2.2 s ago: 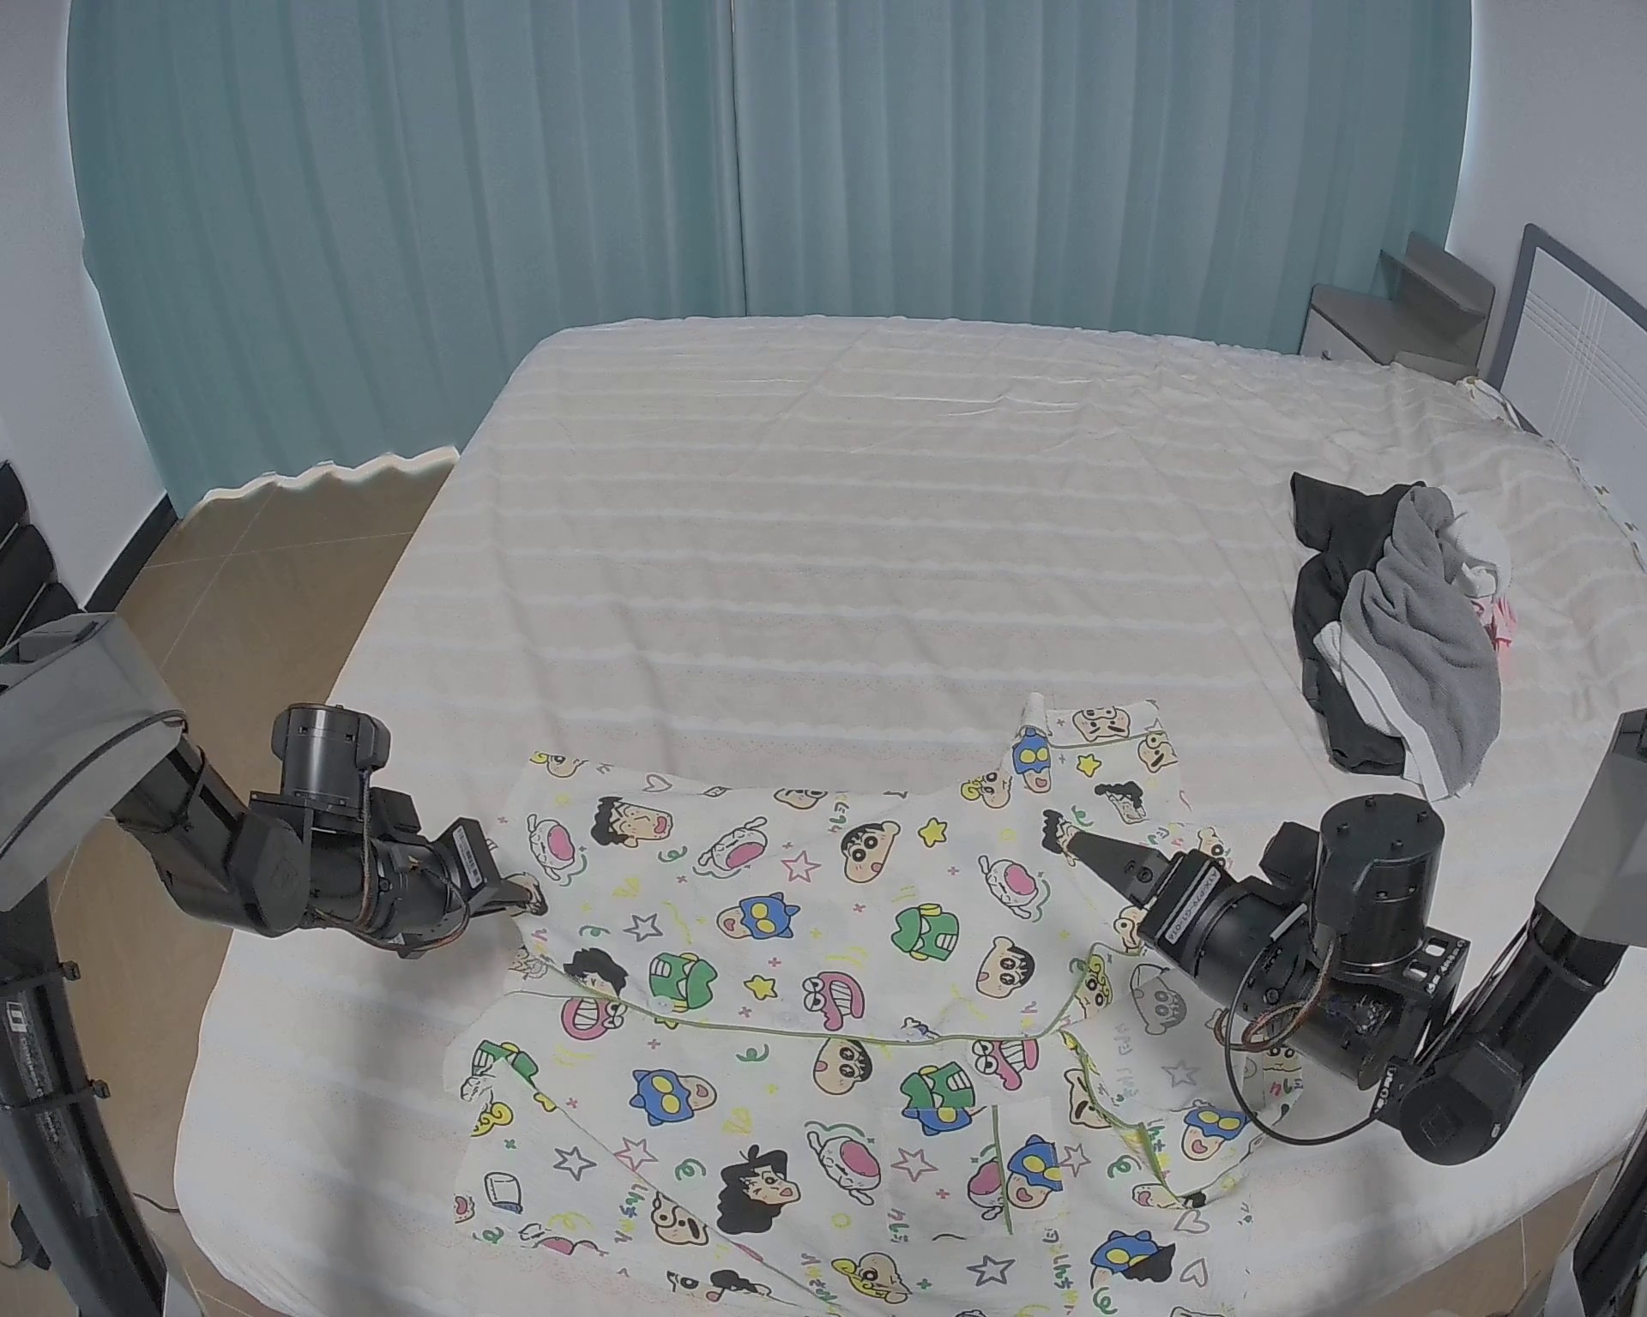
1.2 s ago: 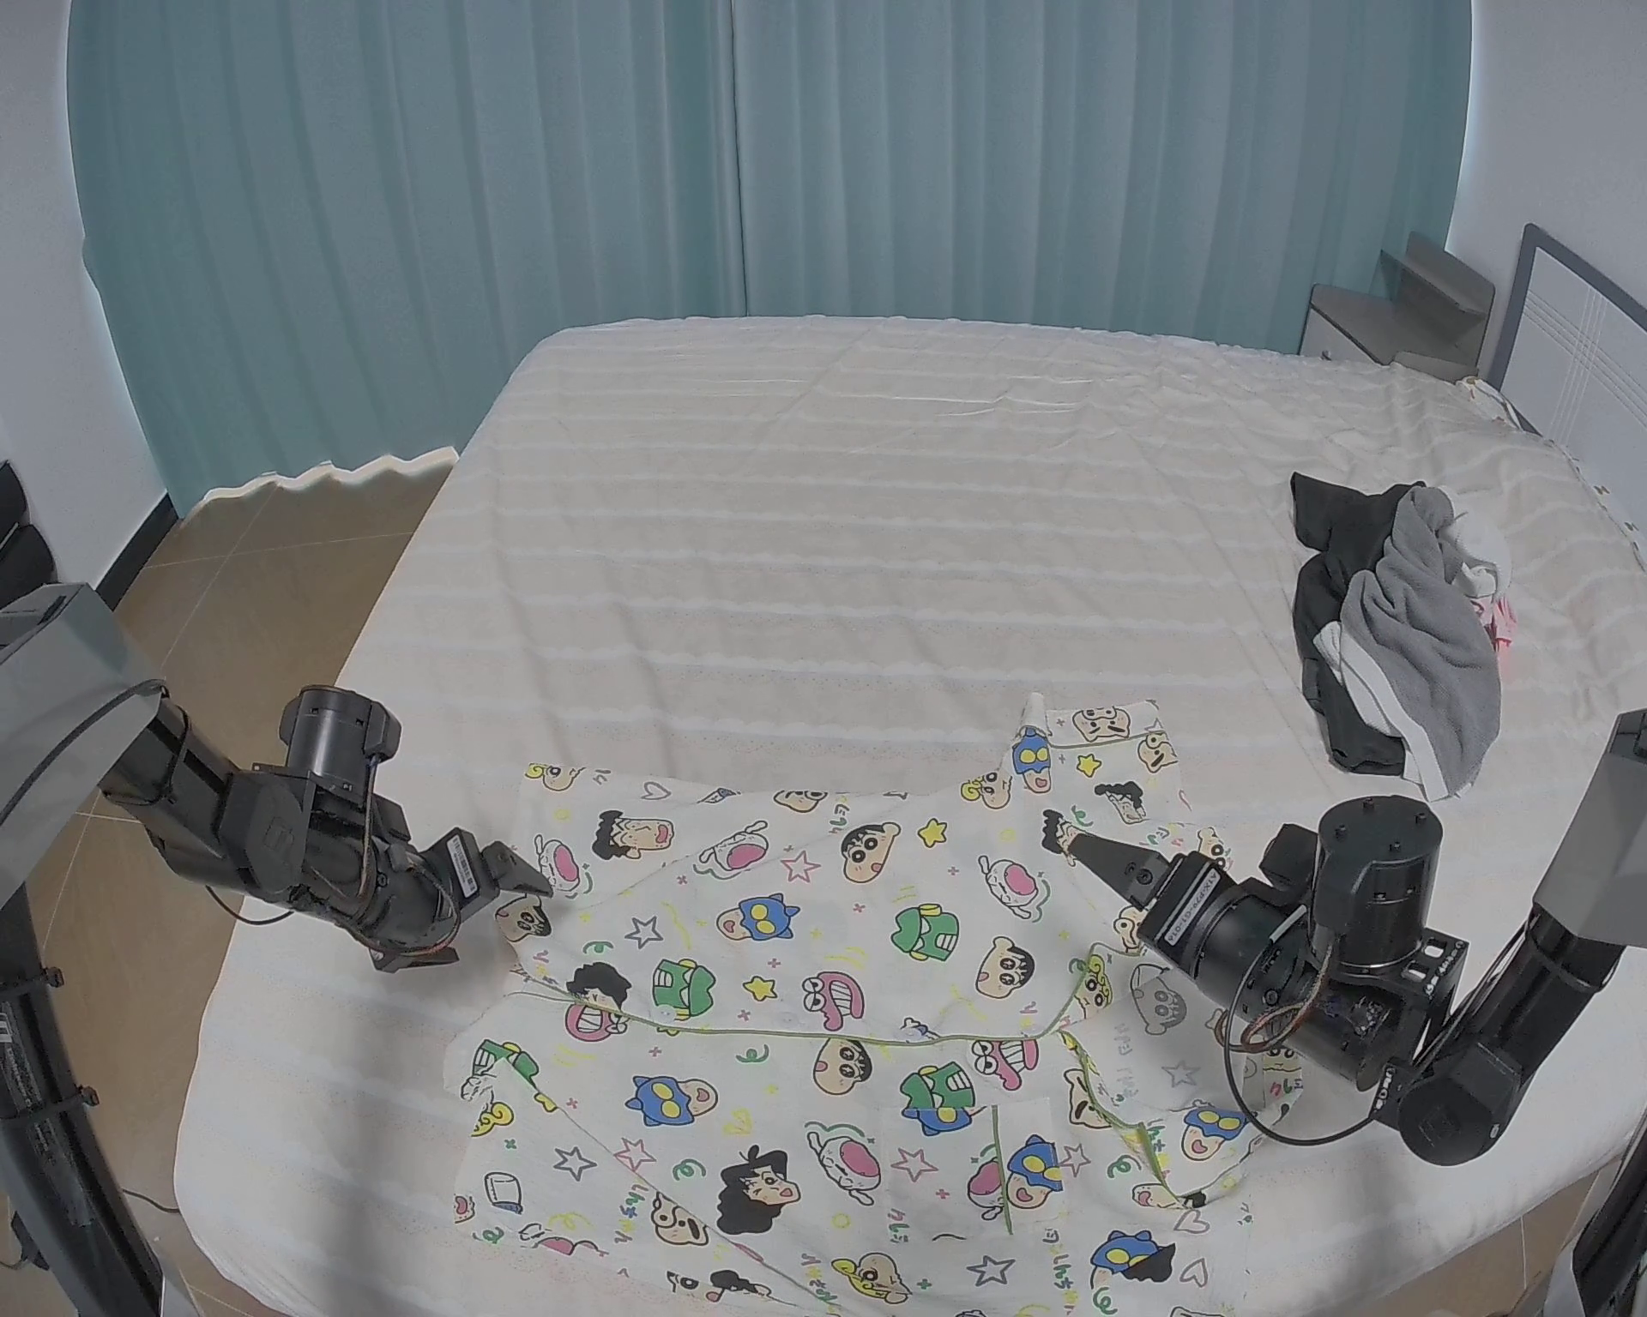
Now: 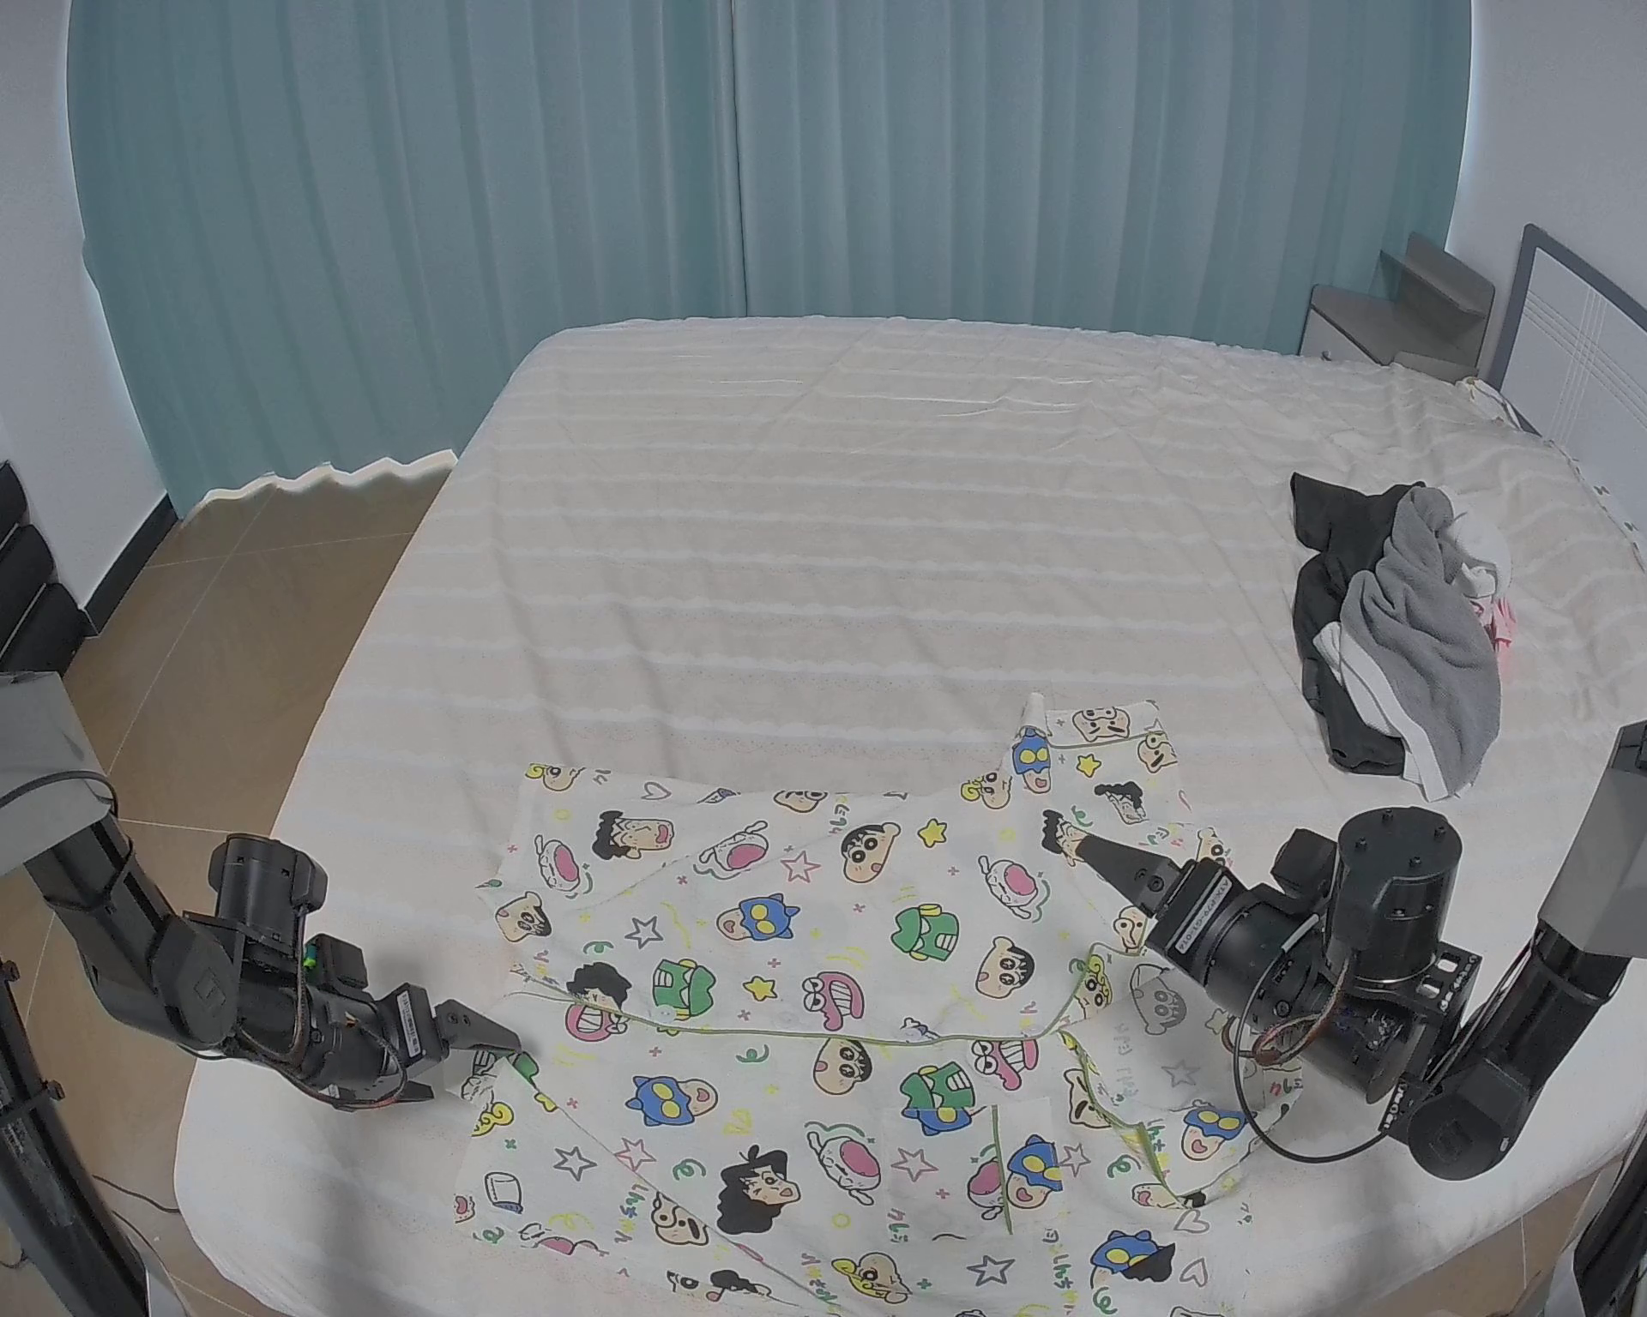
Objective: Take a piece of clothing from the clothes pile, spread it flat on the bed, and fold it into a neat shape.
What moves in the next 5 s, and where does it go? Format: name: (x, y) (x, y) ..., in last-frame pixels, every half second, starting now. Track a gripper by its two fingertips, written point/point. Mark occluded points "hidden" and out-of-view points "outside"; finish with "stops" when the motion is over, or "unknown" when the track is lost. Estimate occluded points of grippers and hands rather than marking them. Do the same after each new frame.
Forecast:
white cartoon-print pajama shirt: (885, 1042) (885, 1042) (884, 1042) (883, 1041) (883, 1040) (884, 1007) (888, 922) (890, 880) stops
robot's left gripper: (428, 1088)/(510, 1040) (466, 1070)/(470, 1067) (446, 1010)/(450, 1007) (433, 929)/(436, 926) (451, 1023)/(454, 1020) (452, 1020)/(455, 1016) (471, 1039)/(474, 1036) (466, 1077)/(511, 1034) (483, 1042)/(562, 964) (500, 1025)/(576, 958) (523, 1023)/(527, 1019)
robot's right gripper: (1089, 831)/(1163, 899) (1085, 834)/(1159, 901) (1085, 834)/(1159, 901) (1087, 831)/(1161, 898) (1089, 835)/(1164, 901) (1094, 882)/(1180, 928) (1097, 904)/(1189, 940) (1106, 910)/(1203, 941) (1104, 921)/(1201, 949) (1104, 925)/(1202, 952) (1133, 1007)/(1235, 1001)

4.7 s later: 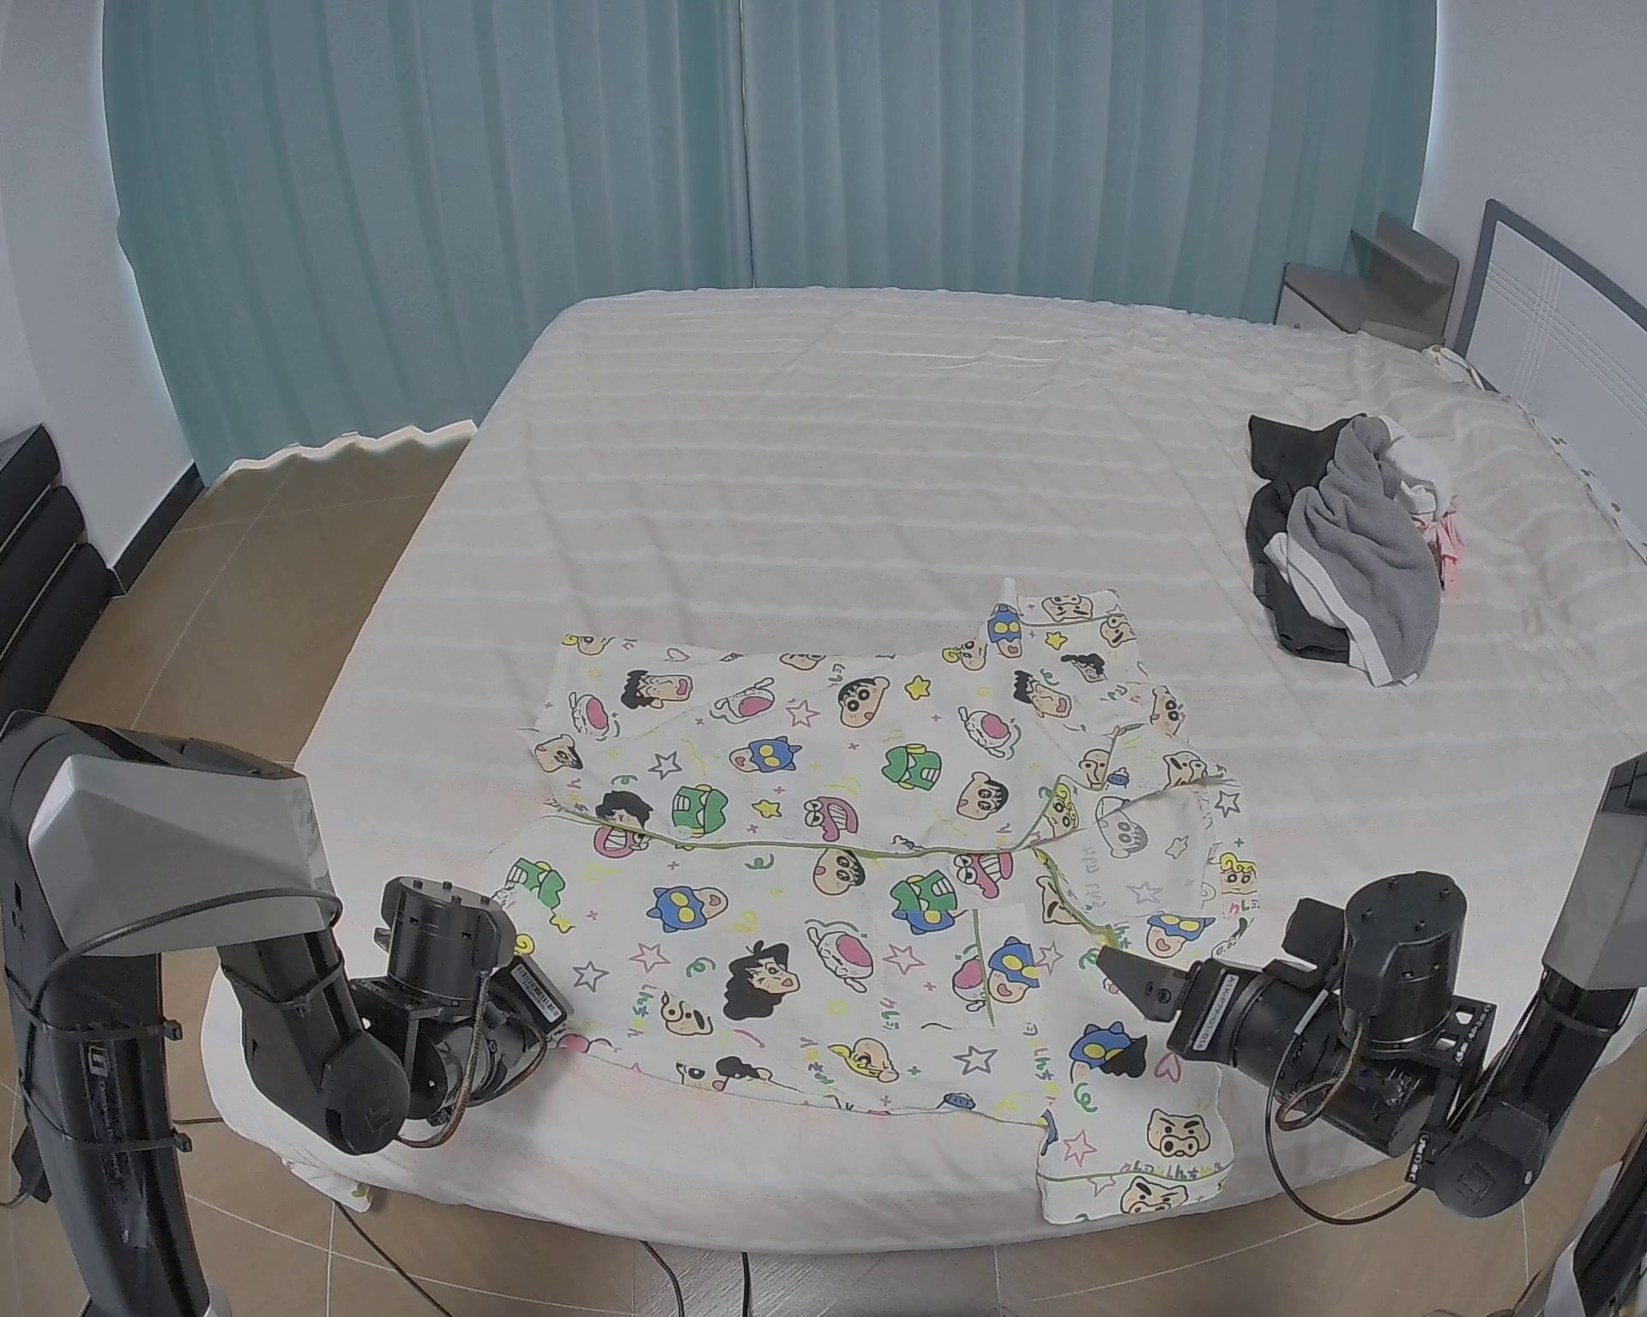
white cartoon-print pajama shirt: (890, 875) (883, 880) (879, 883) (878, 884) (878, 885) (875, 890) (869, 902) (865, 909) (867, 896) (879, 851) (886, 814)
robot's left gripper: (525, 1010)/(544, 993) (512, 1040)/(517, 1037) (496, 1057)/(500, 1054) (496, 1057)/(501, 1053) (498, 1057)/(503, 1053) (496, 1073)/(501, 1070) (487, 1108)/(492, 1106) (486, 1114)/(491, 1111) (494, 1001)/(499, 997) (498, 897)/(503, 893) (487, 803)/(492, 798)
robot's right gripper: (1108, 938)/(1208, 961) (1164, 1038)/(1262, 1019) (1157, 1123)/(1250, 1087) (1127, 1133)/(1215, 1078) (1101, 1169)/(1185, 1112) (1157, 1154)/(1161, 1152) (1171, 1204)/(1176, 1201) (1160, 1201)/(1164, 1199) (1192, 1114)/(1195, 1113) (1209, 1010)/(1211, 1010) (1220, 875)/(1222, 876)

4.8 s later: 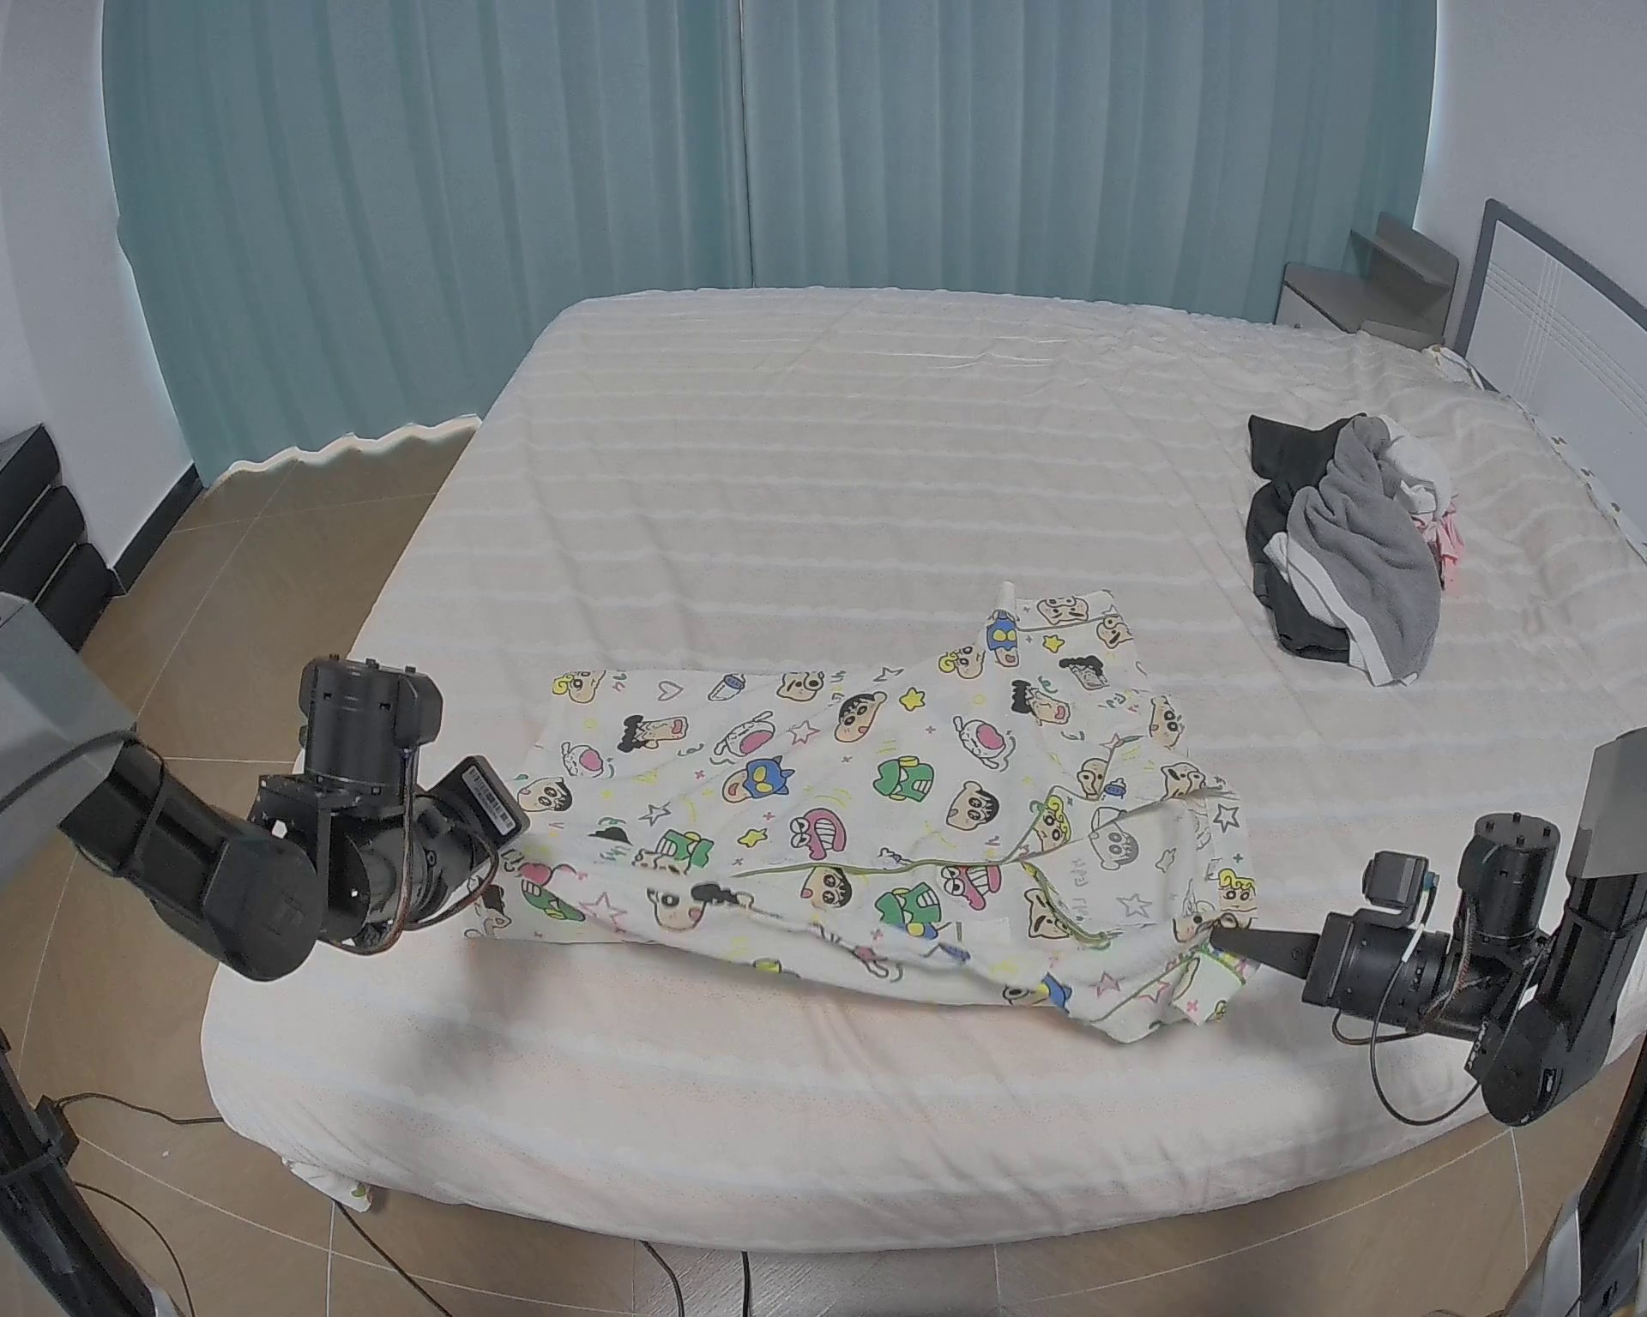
robot's left gripper: (485, 823)/(490, 818) (509, 788)/(514, 783) (541, 788)/(545, 784) (509, 829)/(583, 751) (442, 792)/(505, 691) (423, 921)/(464, 790) (461, 1004)/(477, 871) (467, 1025)/(483, 895) (459, 1023)/(474, 893) (452, 1018)/(467, 888) (442, 1012)/(454, 881)
robot's right gripper: (1216, 924)/(1217, 924) (1221, 839)/(1223, 840) (1210, 820)/(1212, 821) (1198, 823)/(1214, 832) (1255, 788)/(1294, 844) (1184, 827)/(1224, 917) (1146, 851)/(1174, 964) (1136, 830)/(1160, 940) (1133, 818)/(1154, 926) (1147, 879)/(1149, 884) (1145, 823)/(1147, 828)

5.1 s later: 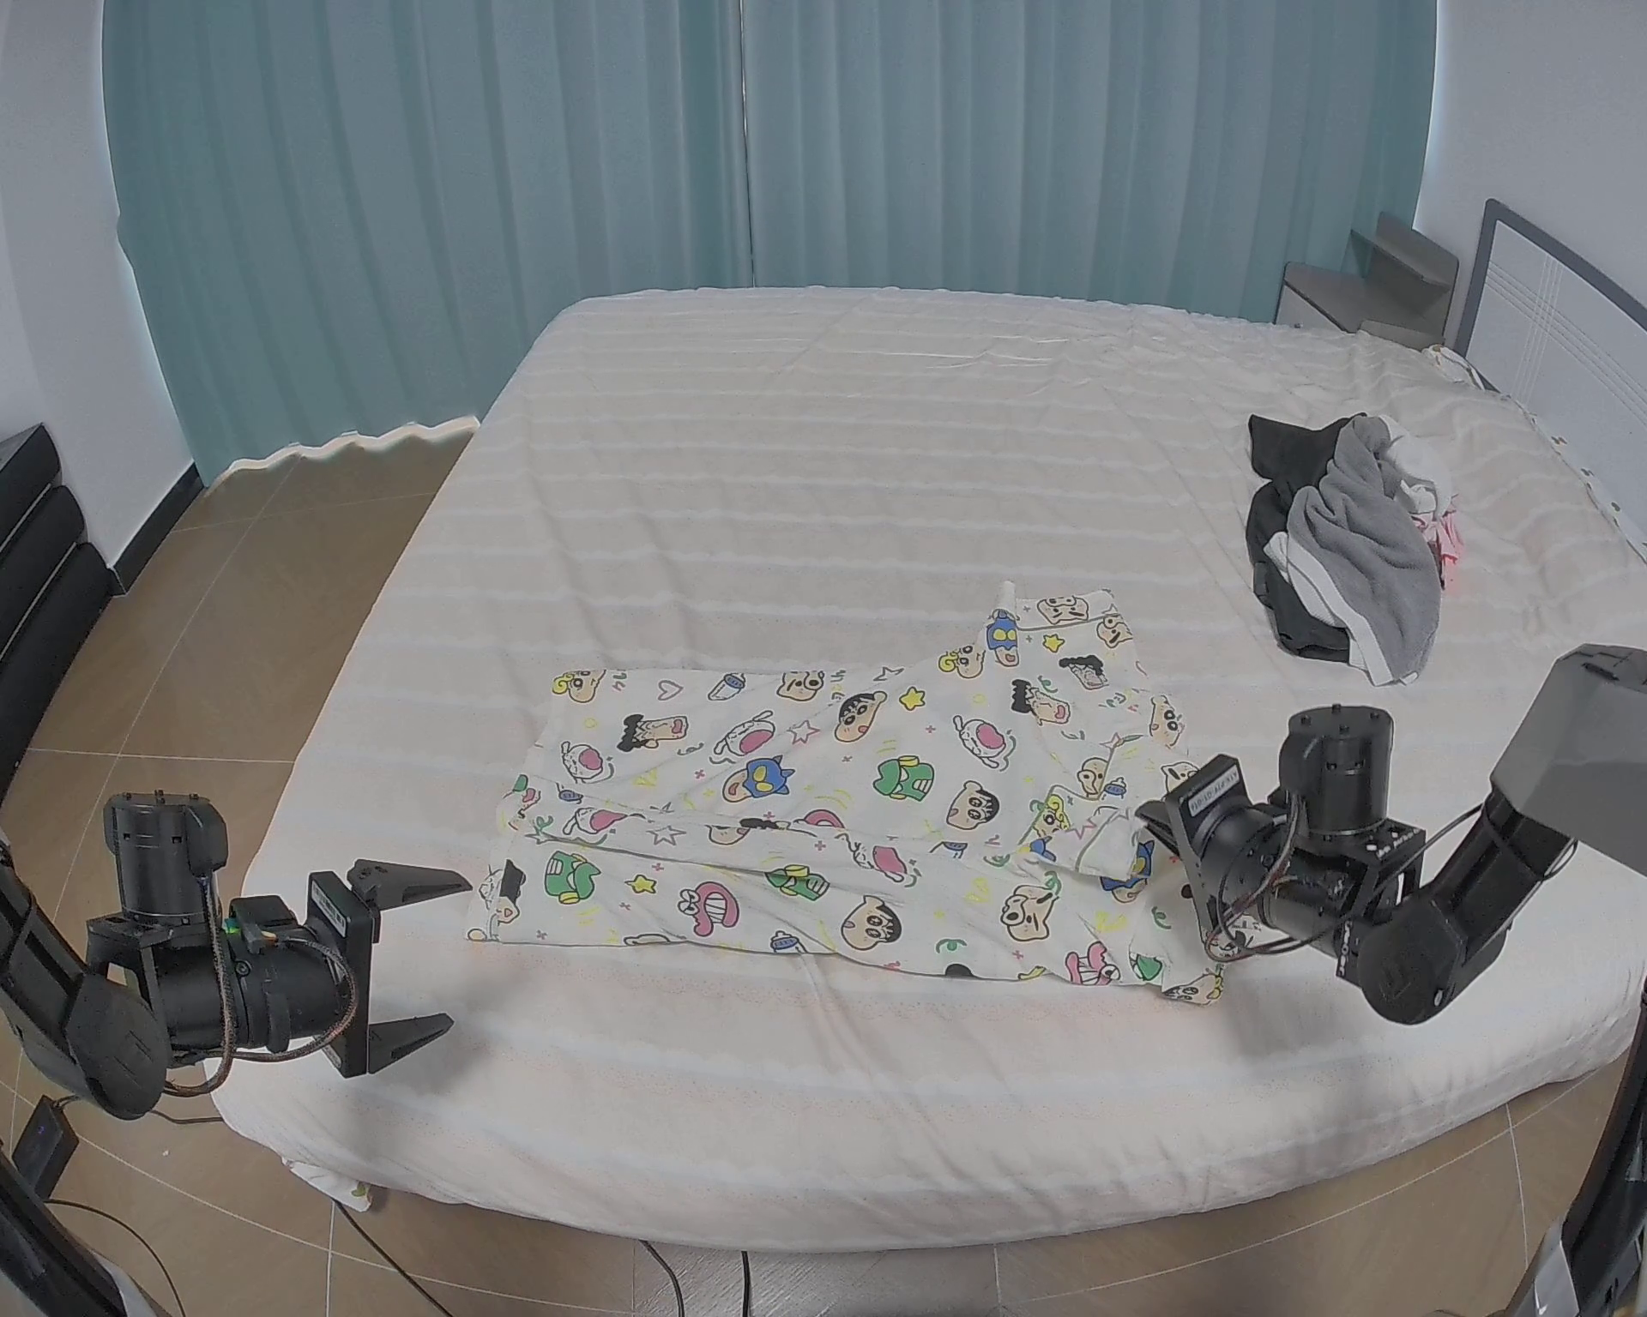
robot's right gripper: (1142, 798)/(1144, 803) (1137, 689)/(1139, 694) (1161, 650)/(1163, 656) (1166, 684)/(1169, 690) (1162, 660)/(1165, 665) (1120, 707)/(1123, 711) (1105, 779)/(1108, 784) (1116, 902)/(1120, 906) (1089, 934)/(1099, 945) (1075, 892)/(1157, 983) (1178, 818)/(1245, 917)

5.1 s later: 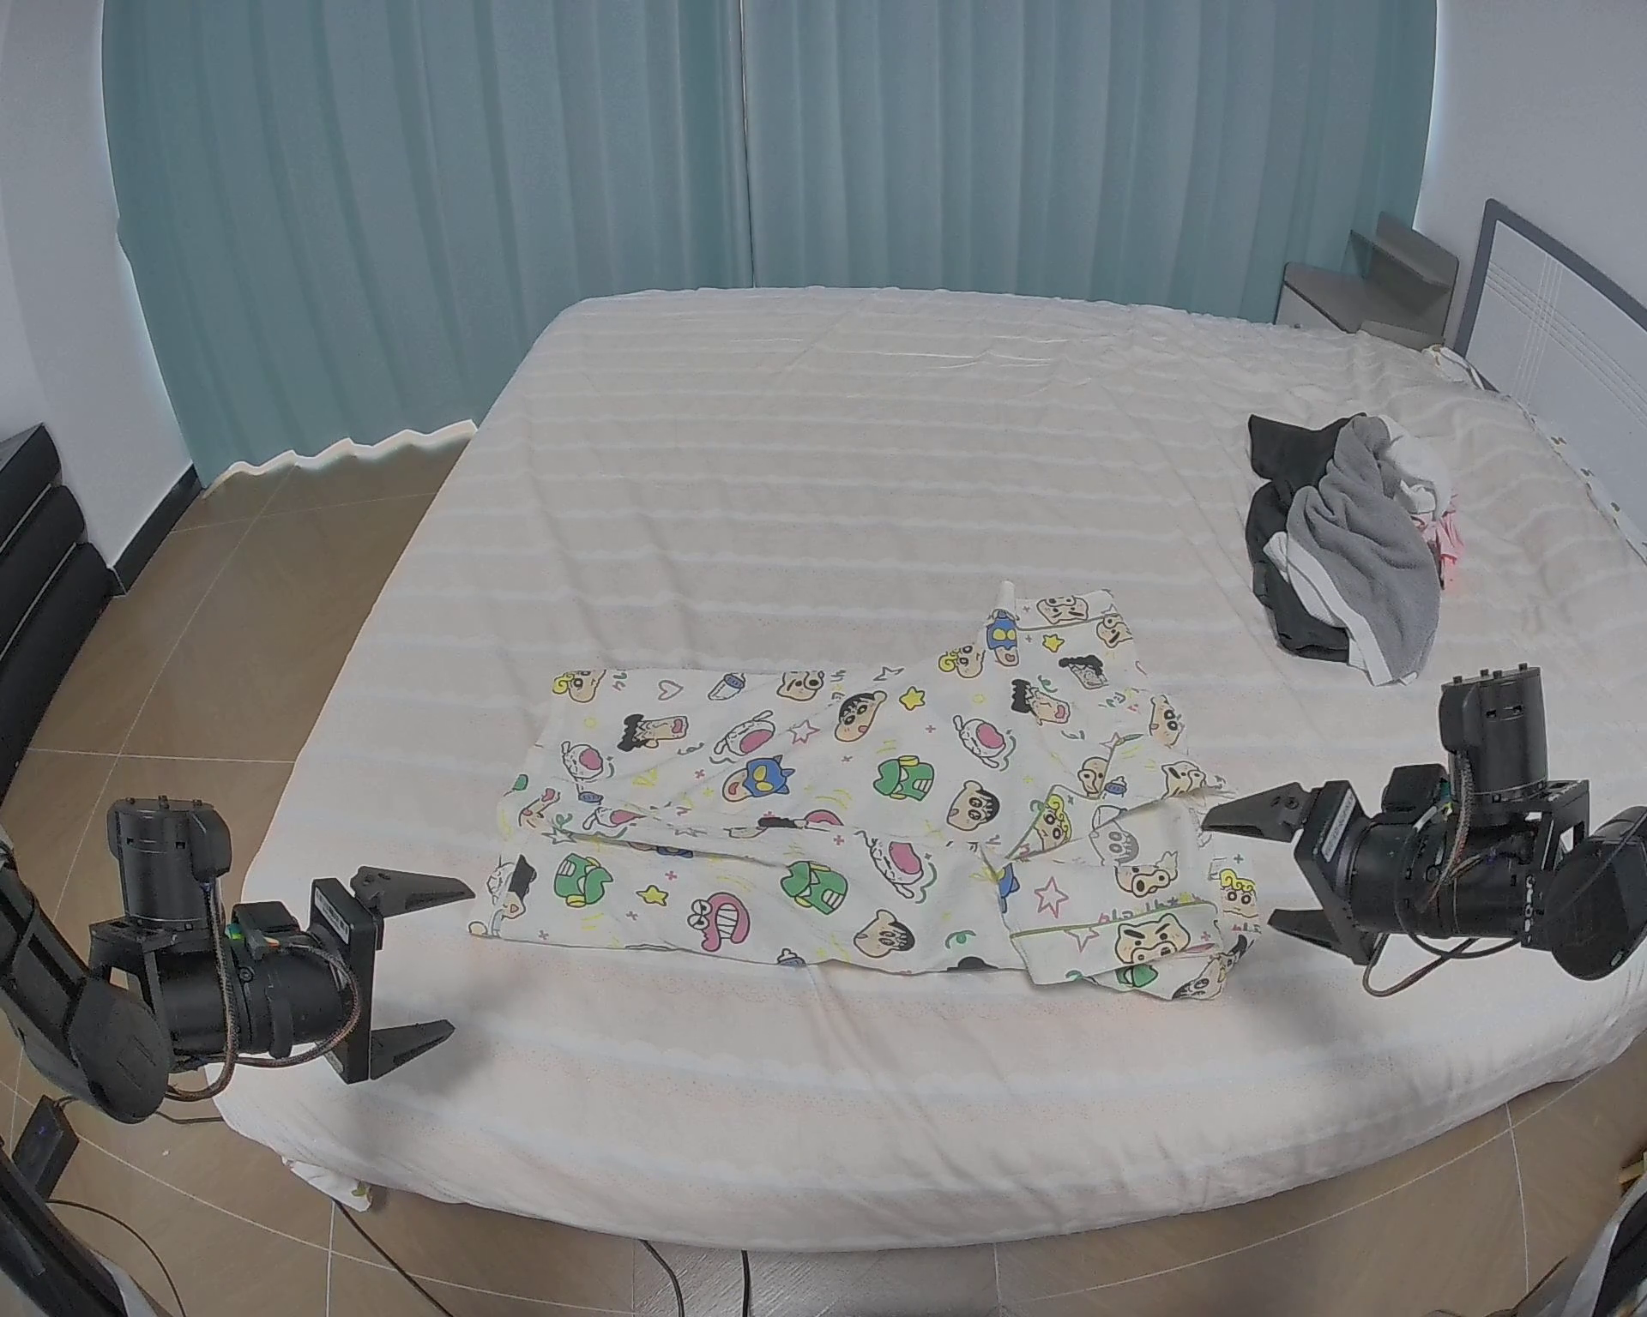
robot's right gripper: (1206, 809)/(1269, 903) (1176, 812)/(1231, 885) (1149, 839)/(1204, 899) (1148, 848)/(1196, 898) (1163, 872)/(1173, 883) (1189, 858)/(1191, 860) (1190, 889)/(1192, 890) (1171, 894)/(1215, 923) (1187, 924)/(1229, 949) (1192, 863)/(1235, 895) (1155, 861)/(1204, 879)

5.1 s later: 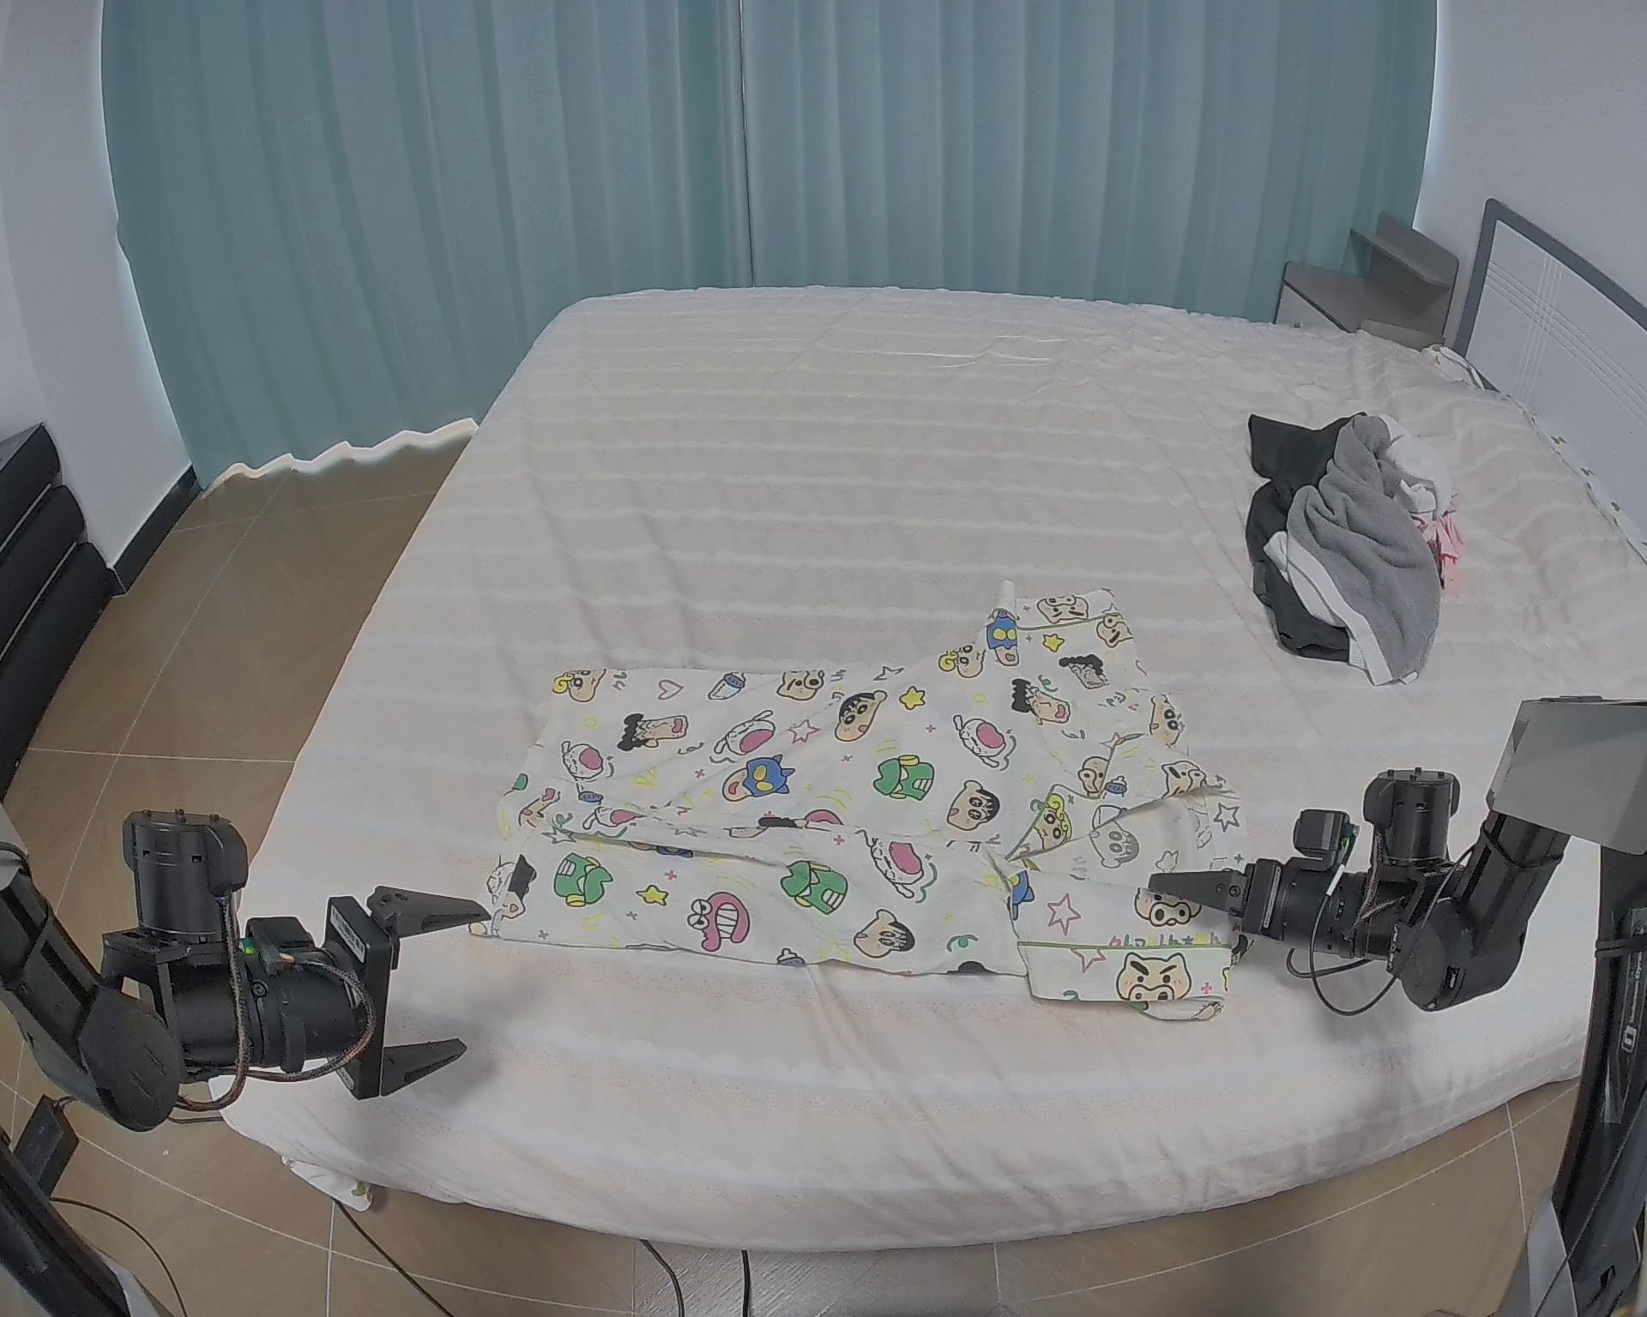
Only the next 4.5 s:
robot's left gripper: (457, 1038)/(474, 911) (458, 1038)/(476, 912) (457, 1038)/(476, 911) (458, 1038)/(476, 912) (457, 1038)/(476, 912) (440, 997)/(466, 874) (502, 884)/(556, 760) (581, 871)/(649, 766) (598, 805)/(661, 704) (530, 686)/(578, 587)
robot's right gripper: (1151, 870)/(1198, 886) (1130, 897)/(1161, 905) (1156, 881)/(1159, 882) (1171, 817)/(1174, 818) (1157, 813)/(1162, 815) (1166, 779)/(1221, 804) (1259, 714)/(1313, 771) (1311, 713)/(1356, 783) (1286, 729)/(1338, 792) (1280, 742)/(1333, 802)

